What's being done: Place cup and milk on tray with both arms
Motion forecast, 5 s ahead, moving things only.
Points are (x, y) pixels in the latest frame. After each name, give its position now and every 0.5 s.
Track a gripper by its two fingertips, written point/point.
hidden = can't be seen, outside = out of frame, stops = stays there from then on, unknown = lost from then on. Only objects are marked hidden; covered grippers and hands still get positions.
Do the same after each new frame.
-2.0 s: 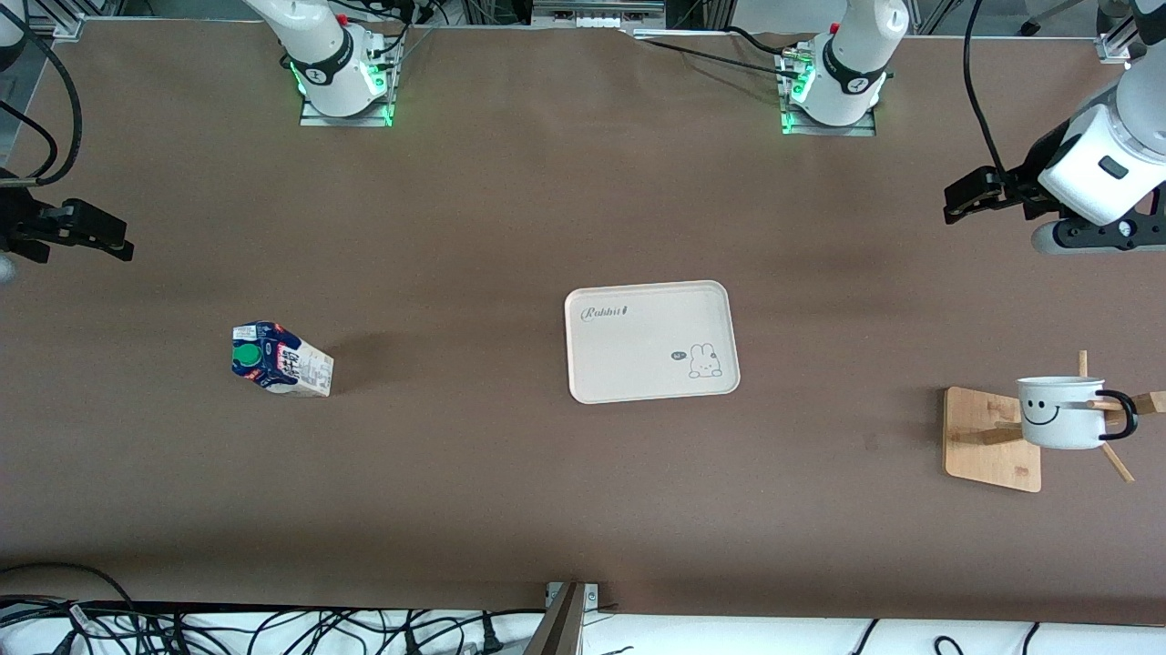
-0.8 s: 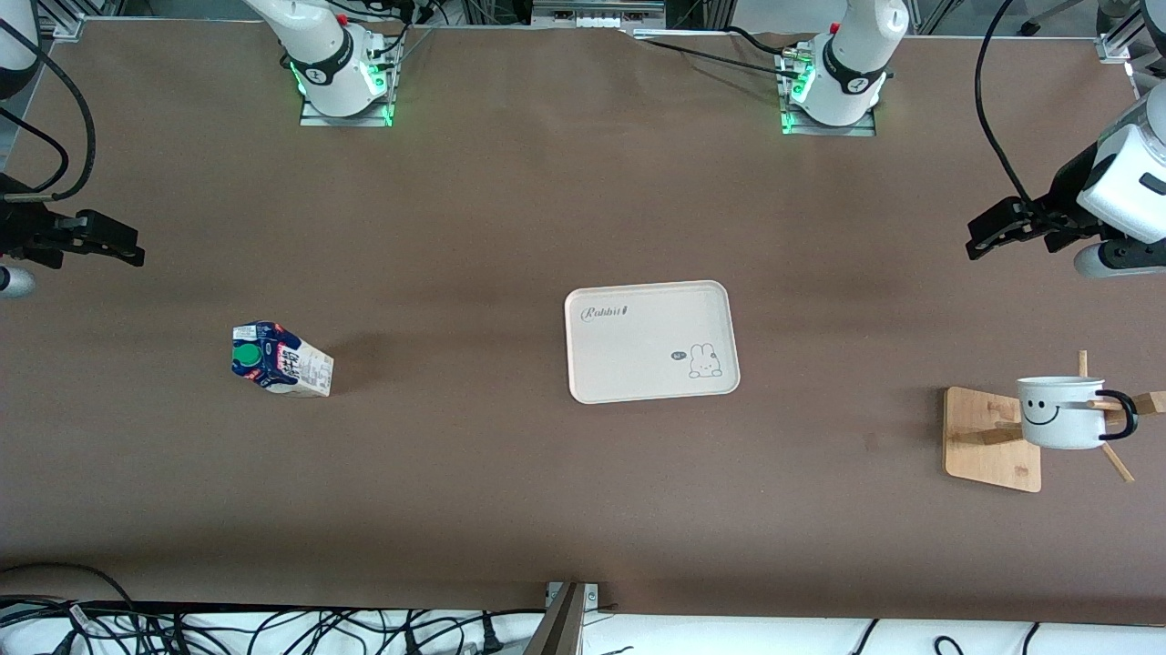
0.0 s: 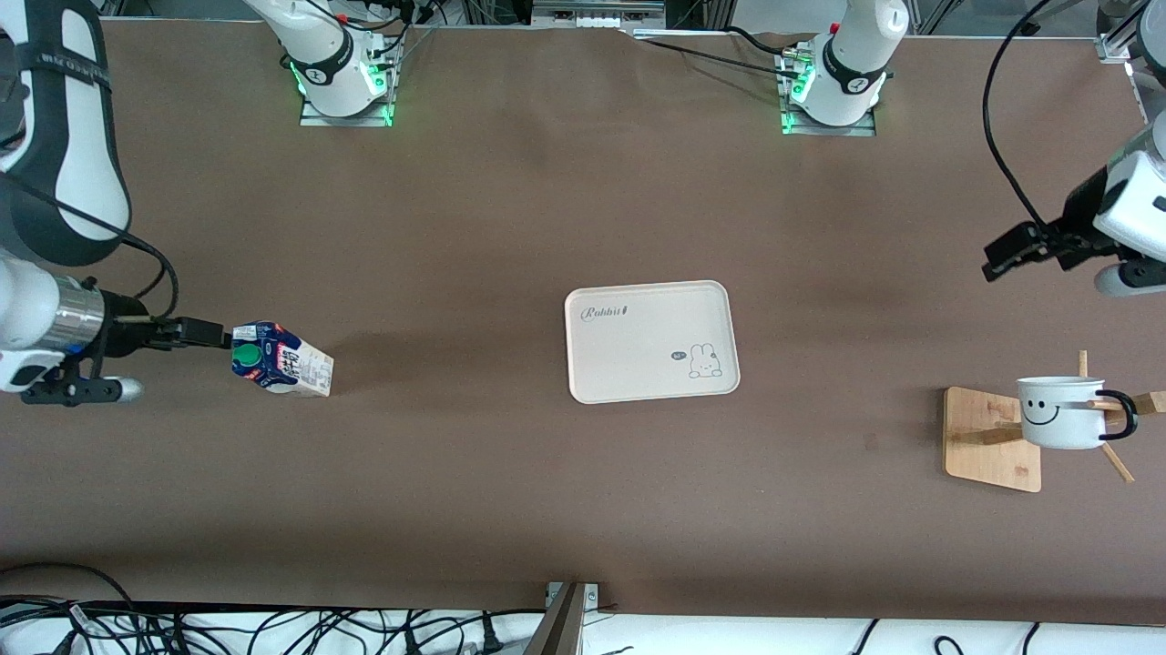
white smiley mug: (1068, 411) (1068, 411) (1068, 411) (1068, 411) (1068, 413) (1068, 416) (1068, 419) (1070, 422) (1039, 421) (940, 406) (818, 368)
robot's left gripper: (988, 274)/(1057, 264) (985, 328)/(1047, 317) (974, 354)/(1031, 343) (986, 376)/(1047, 367) (980, 398)/(1041, 390) (998, 406)/(1030, 401) (1013, 406)/(1023, 405) (1020, 406)/(1027, 406) (994, 408)/(1001, 408) (914, 397)/(921, 397) (776, 330)/(781, 330)
robot's right gripper: (170, 342)/(225, 341) (202, 362)/(253, 360) (227, 364)/(277, 360) (221, 356)/(270, 353) (221, 348)/(270, 345) (226, 348)/(275, 345) (228, 348)/(276, 346) (245, 347)/(269, 346) (246, 347)/(269, 346) (245, 349)/(267, 347) (231, 326)/(256, 323)

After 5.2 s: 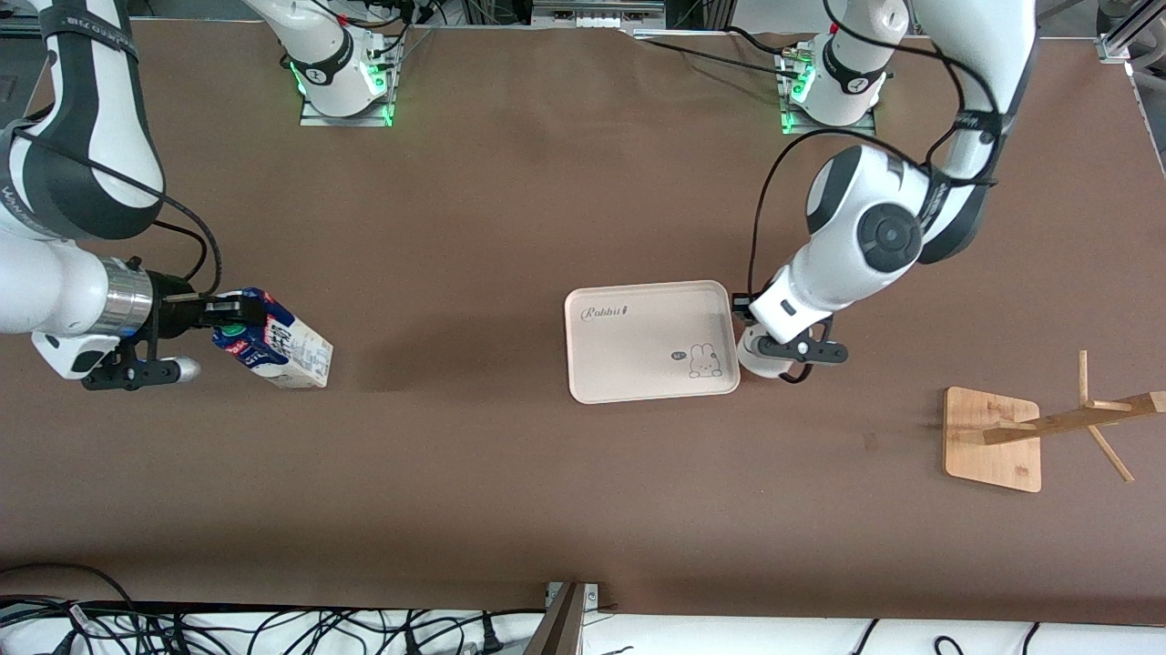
blue and white milk carton: (275, 340) (328, 328) (384, 313) (419, 302) (454, 302) (510, 295) (558, 292) (585, 294) (592, 306) (595, 324) (584, 319)
white smiley mug: (769, 349) (733, 336) (714, 329) stops
robot's left gripper: (747, 319)/(752, 320) (702, 308)/(707, 309) (686, 310)/(690, 310) (681, 315)/(702, 316) (685, 319)/(732, 319) (818, 337)/(868, 327) (951, 300)/(1011, 290) (996, 251)/(1063, 239) (990, 249)/(1058, 237) (993, 247)/(1061, 235) (1004, 247)/(1073, 235)
robot's right gripper: (240, 321)/(264, 319) (297, 309)/(322, 310) (351, 287)/(379, 282) (387, 267)/(415, 259) (428, 265)/(456, 260) (479, 269)/(506, 267) (548, 256)/(574, 258) (572, 250)/(598, 246) (575, 273)/(599, 266) (582, 301)/(605, 294) (561, 295)/(584, 291)

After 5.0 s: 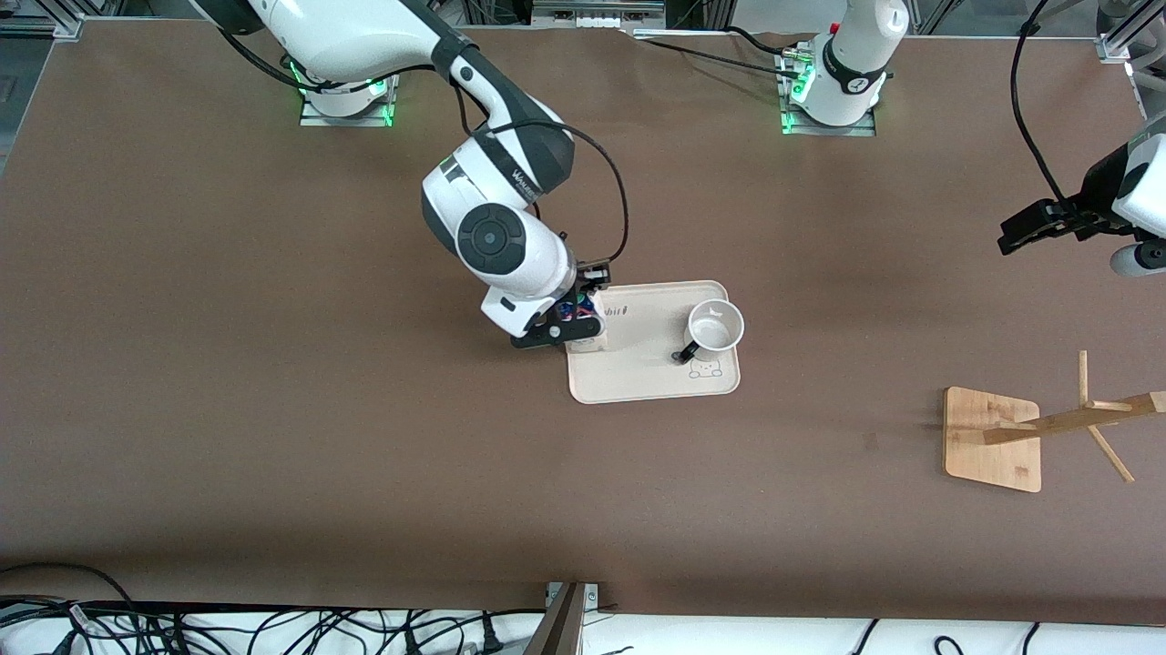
robot's right gripper: (564, 294)/(587, 290) (582, 303)/(604, 299) (585, 315)/(610, 311) (571, 315)/(623, 309) (574, 299)/(628, 297) (477, 274)/(541, 281) (323, 275)/(384, 298) (188, 286)/(259, 296) (149, 299)/(225, 308) (82, 294)/(156, 310) (92, 269)/(162, 284)

